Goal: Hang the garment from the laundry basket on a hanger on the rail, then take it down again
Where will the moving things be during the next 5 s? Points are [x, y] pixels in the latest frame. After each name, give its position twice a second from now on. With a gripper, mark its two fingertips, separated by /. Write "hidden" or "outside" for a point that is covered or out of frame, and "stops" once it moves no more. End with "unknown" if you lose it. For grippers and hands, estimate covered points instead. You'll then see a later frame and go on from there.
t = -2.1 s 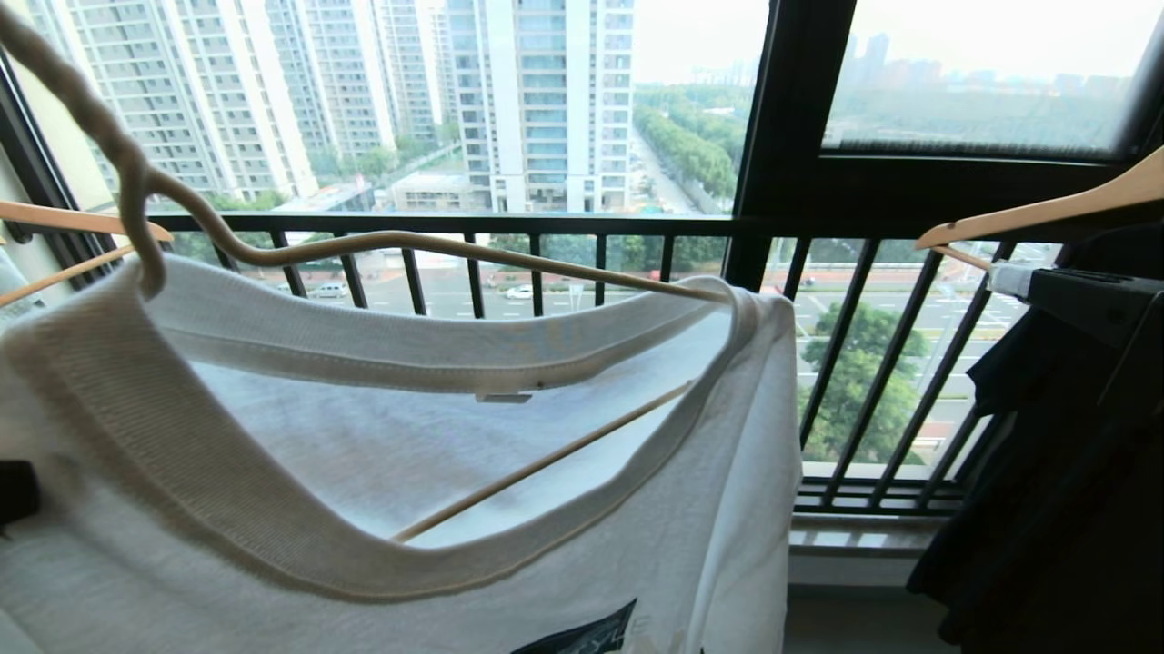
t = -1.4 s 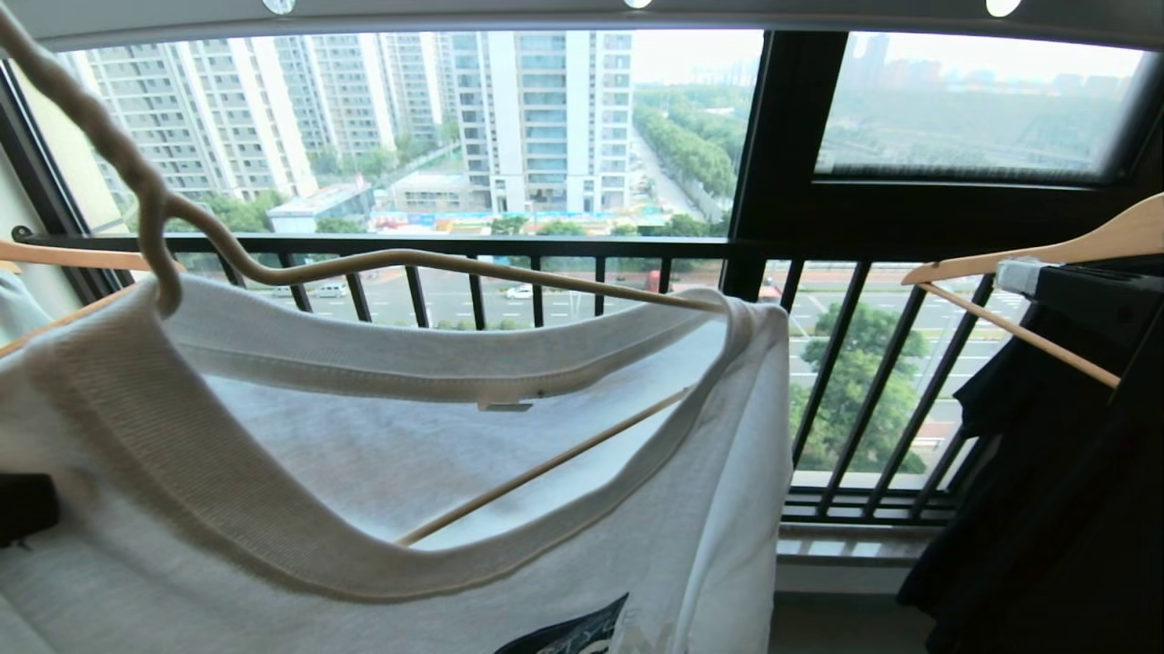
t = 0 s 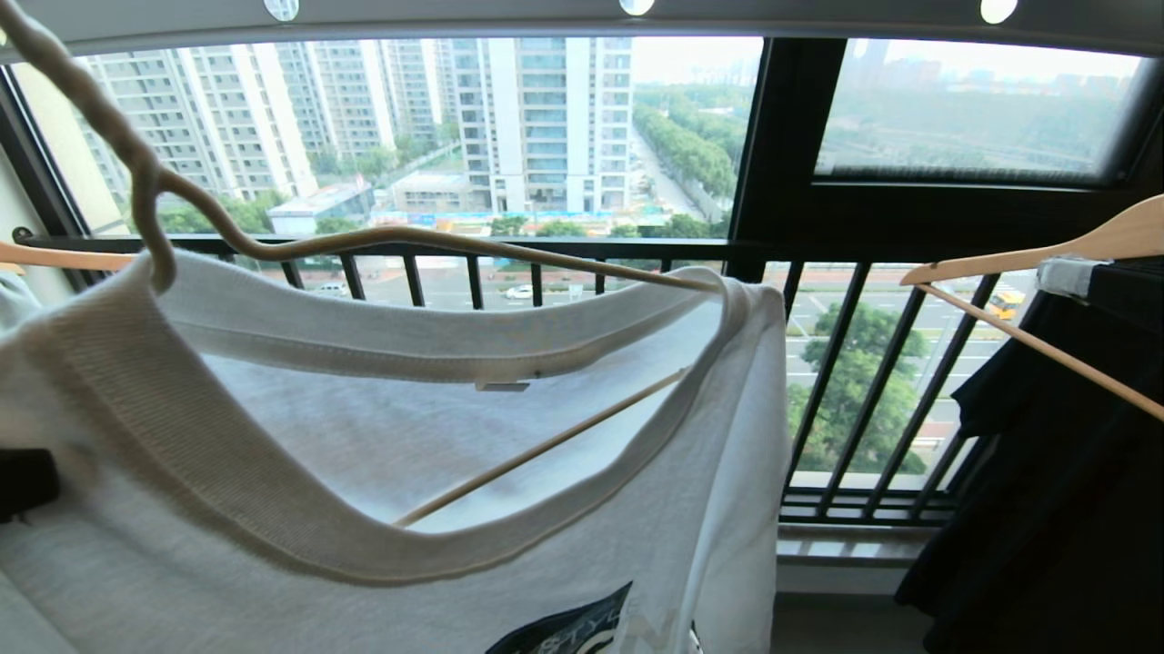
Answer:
white printed T-shirt: [386, 476] [365, 466] [343, 457] [320, 449] [335, 441] [384, 435] [418, 437] [446, 443] [465, 445] [469, 439] [471, 432]
beige wire hanger: [258, 338] [255, 314] [242, 298] [228, 283] [282, 267] [395, 251] [461, 241] [503, 235] [540, 238] [539, 230] [532, 222]
robot's left gripper: [69, 437]/[32, 446] [121, 397]/[96, 401] [113, 357]/[93, 358] [105, 338]/[93, 337] [196, 310]/[189, 309] [344, 266]/[342, 263] [433, 252]/[437, 249] [478, 235]/[483, 232] [506, 251]/[513, 250] [495, 231]/[503, 231] [492, 187]/[500, 187]
robot's right gripper: [1055, 279]/[1056, 278] [1058, 278]/[1060, 277] [1057, 281]/[1059, 281] [1063, 277]/[1065, 276] [1066, 275]/[1068, 274] [1062, 277]/[1064, 276] [1054, 281]/[1056, 281] [1036, 292]/[1038, 291] [1020, 301]/[1023, 300] stops

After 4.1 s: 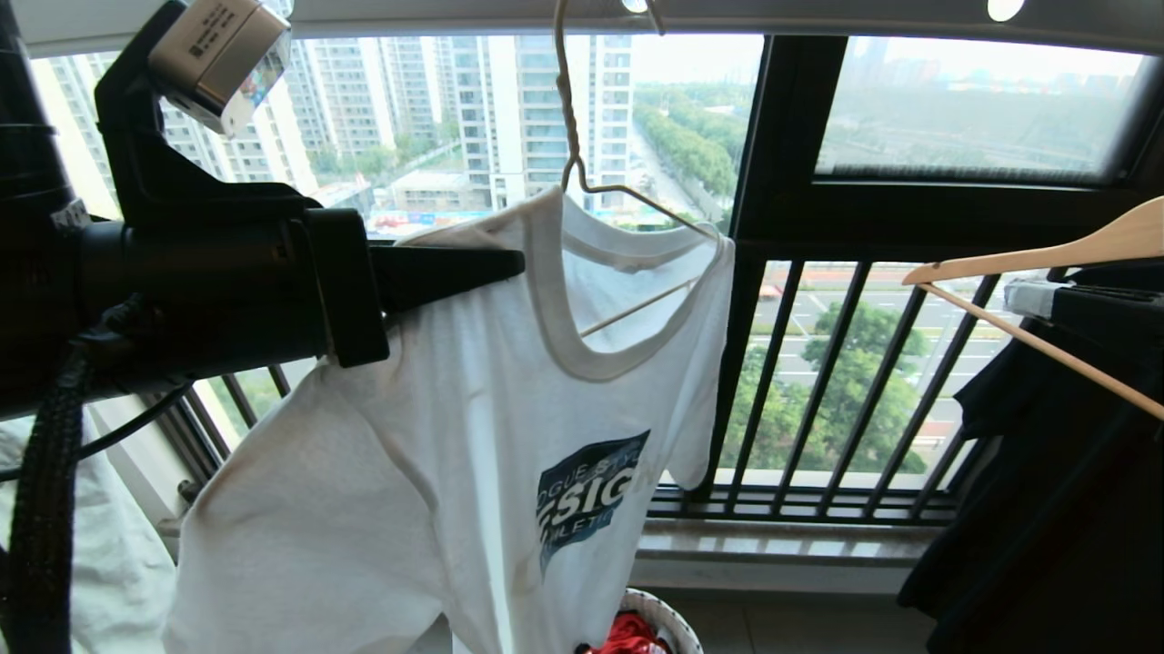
white printed T-shirt: [469, 445] [469, 437] [471, 431] [475, 431] [477, 430] [474, 418] [484, 416] [493, 424] [500, 433] [547, 426] [560, 421]
beige wire hanger: [549, 240] [536, 226] [530, 221] [538, 222] [544, 216] [537, 201] [544, 206] [552, 220] [569, 235] [591, 235] [600, 235]
robot's left gripper: [514, 252]/[521, 252] [494, 229]/[502, 230] [489, 190]/[497, 190] [504, 223]/[512, 224] [506, 202]/[514, 204] [489, 182]/[498, 184] [506, 186]/[514, 189] [515, 211]/[523, 214] [506, 210]/[534, 220] [475, 207]/[555, 236] [419, 218]/[500, 228]

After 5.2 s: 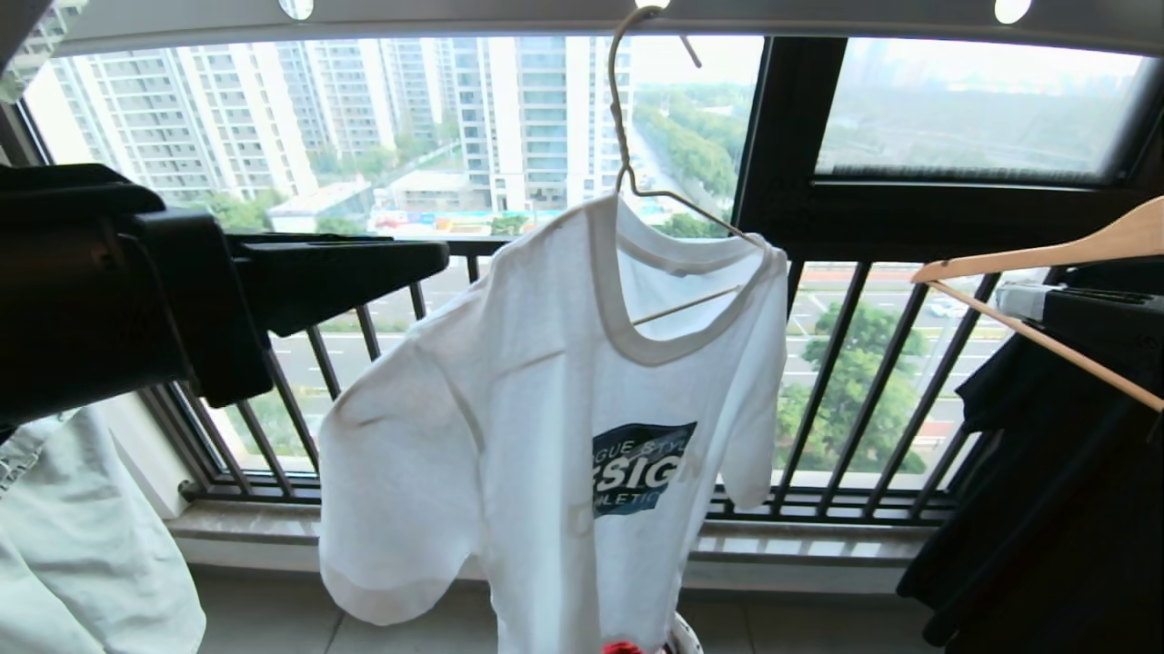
white printed T-shirt: [555, 421] [539, 444] [545, 451] [537, 449] [530, 445] [539, 445] [542, 453] [517, 463] [495, 468] [504, 459] [563, 434]
beige wire hanger: [600, 236] [593, 243] [588, 242] [579, 239] [573, 237] [583, 239] [577, 252] [550, 266] [528, 275] [540, 264] [592, 240]
robot's left gripper: [390, 235]/[443, 241] [303, 364]/[306, 365] [313, 423]/[320, 426] [281, 485]/[341, 530] [360, 488]/[438, 559] [414, 491]/[418, 494] [373, 536]/[376, 540] outside outside [286, 607]/outside [180, 533]/[225, 639]
robot's right gripper: [1011, 304]/[1013, 303] [1010, 291]/[1012, 290] [961, 314]/[963, 313] [943, 323]/[945, 322] [951, 319]/[953, 318] [958, 314]/[960, 314] [962, 310]/[964, 309] [973, 305]/[974, 304] [979, 302]/[981, 301] [985, 298]/[987, 298] [991, 295]/[993, 295]

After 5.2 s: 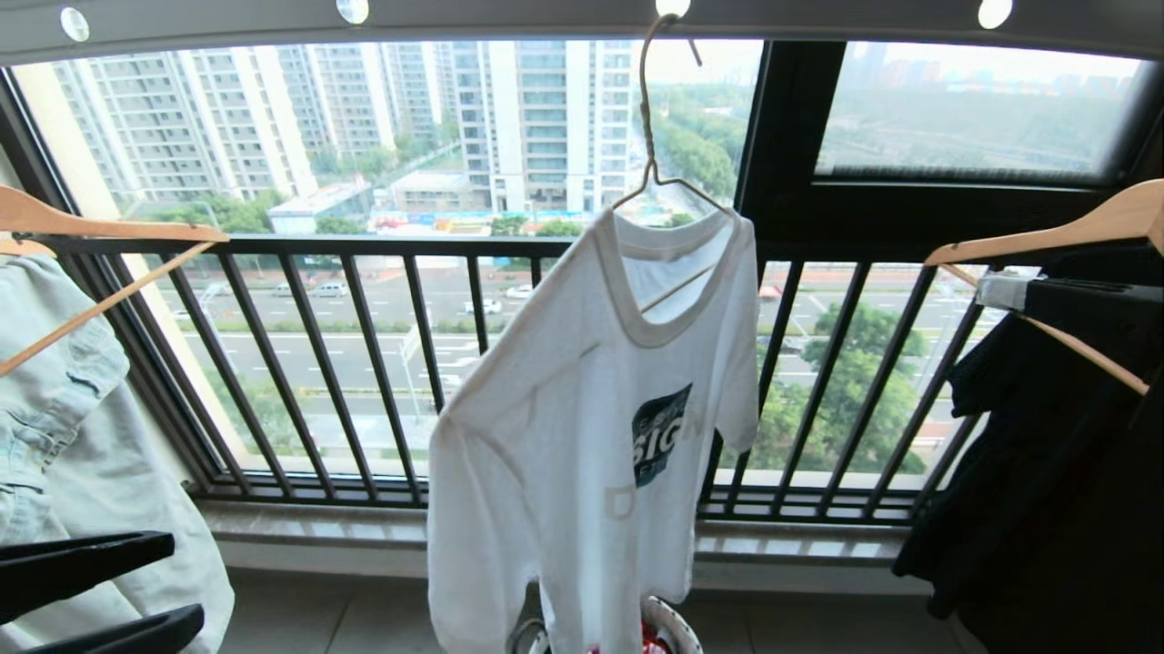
white printed T-shirt: [593, 421] [596, 418] [551, 438] [495, 464] [484, 469] [478, 469] [469, 469] [461, 469] [458, 469] [456, 469] [445, 469]
beige wire hanger: [618, 229] [621, 229] [581, 249] [530, 275] [523, 275] [518, 273] [509, 273] [506, 277] [506, 280] [503, 280] [492, 281]
robot's left gripper: [168, 537]/[195, 613] [228, 579]/[230, 584] [266, 572]/[302, 631] [320, 532]/[376, 625] [387, 556]/[391, 561] [356, 550]/[360, 555] [351, 560]/[355, 565] [335, 561]/[339, 567] [325, 569]/[329, 575] [323, 575]/[326, 581] [314, 573]/[317, 579]
robot's right gripper: [991, 295]/[993, 295] [993, 295]/[994, 294] [993, 295]/[995, 294] [999, 294]/[1001, 293] [1001, 288]/[1002, 288] [895, 254]/[897, 254] [741, 260]/[768, 243] [624, 235]/[700, 182] [561, 216]/[663, 171] [493, 154]/[626, 128] [445, 158]/[582, 133]

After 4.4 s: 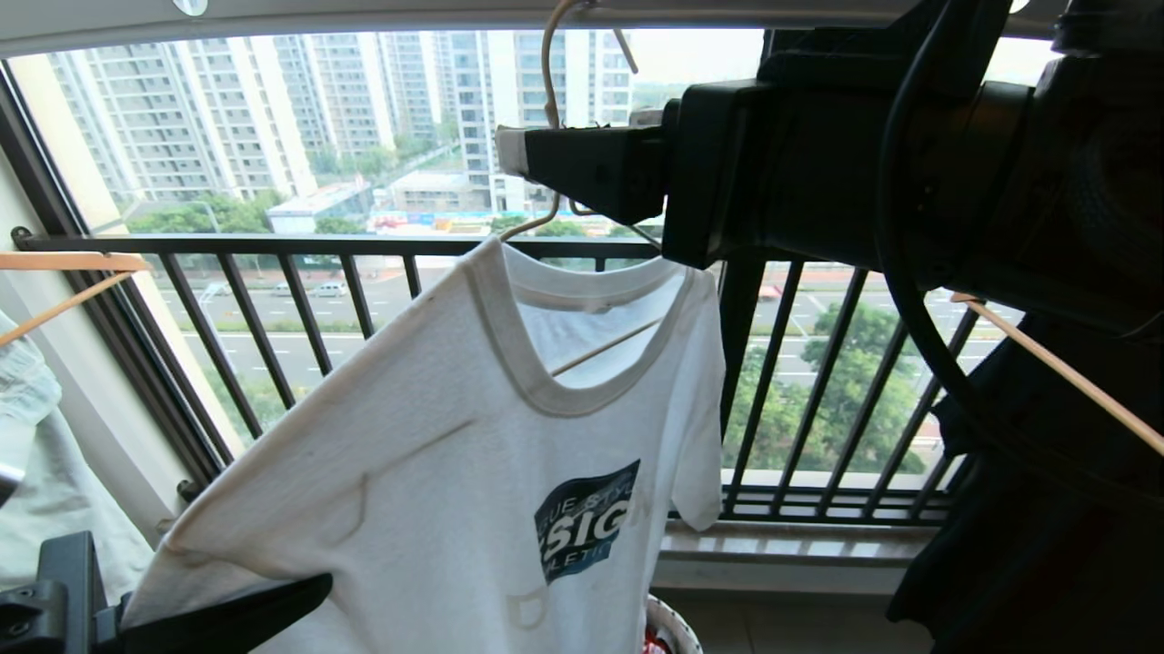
white printed T-shirt: [458, 469] [447, 469] [435, 469] [427, 469] [418, 476] [413, 484] [418, 485] [423, 486] [428, 487] [472, 478] [528, 454]
beige wire hanger: [506, 280] [494, 281] [483, 283] [475, 283] [476, 284] [482, 286] [487, 286] [492, 287] [497, 289] [524, 278] [569, 257]
robot's left gripper: [324, 574]/[327, 580] [316, 573]/[319, 580] [304, 576]/[307, 583] [300, 583]/[303, 590] [269, 630]/[271, 638] outside outside [174, 614]/outside outside outside outside
robot's right gripper: [509, 157]/[637, 131] [450, 153]/[588, 128] [463, 162]/[540, 147] [497, 154]/[506, 153] [501, 148]/[510, 146] [511, 135]/[519, 134] [514, 131]/[522, 130] [517, 146]/[525, 144] [520, 161]/[528, 159] [502, 165]/[545, 154] [538, 165]/[637, 137]

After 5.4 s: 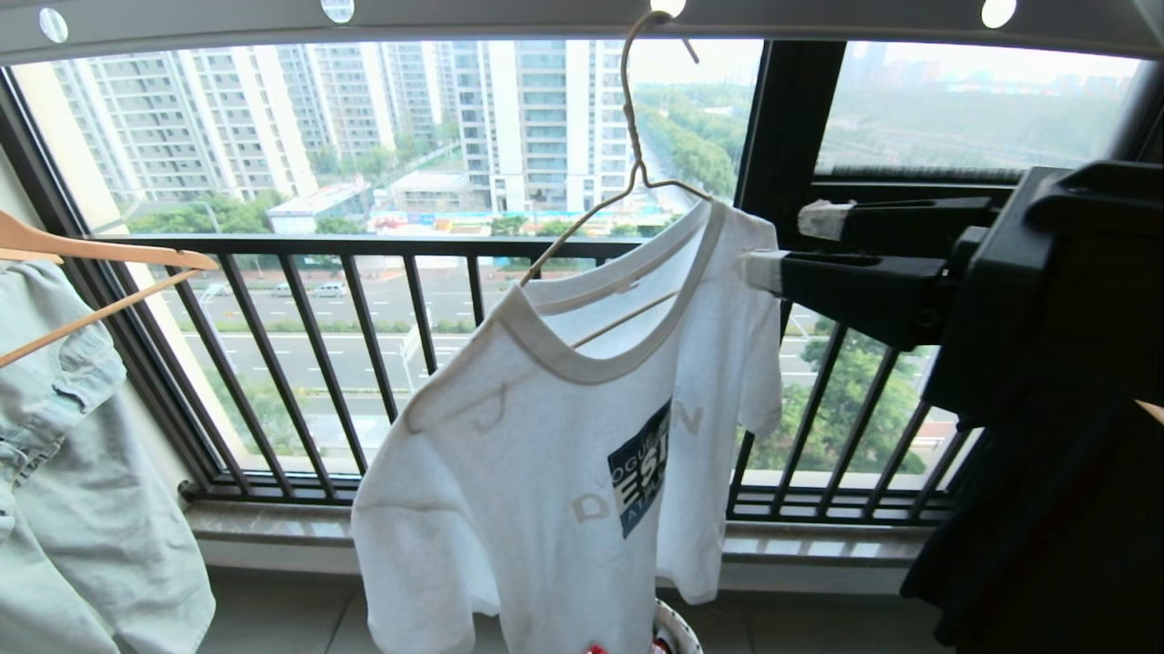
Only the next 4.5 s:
white printed T-shirt: [573, 432] [541, 440] [524, 450] [506, 462] [496, 467] [534, 454] [567, 435] [540, 437] [519, 452] [514, 461]
beige wire hanger: [607, 240] [589, 241] [570, 253] [550, 267] [542, 274] [579, 257] [599, 242] [584, 244] [565, 255] [556, 271]
robot's right gripper: [749, 272]/[807, 230] outside outside outside outside outside outside stops

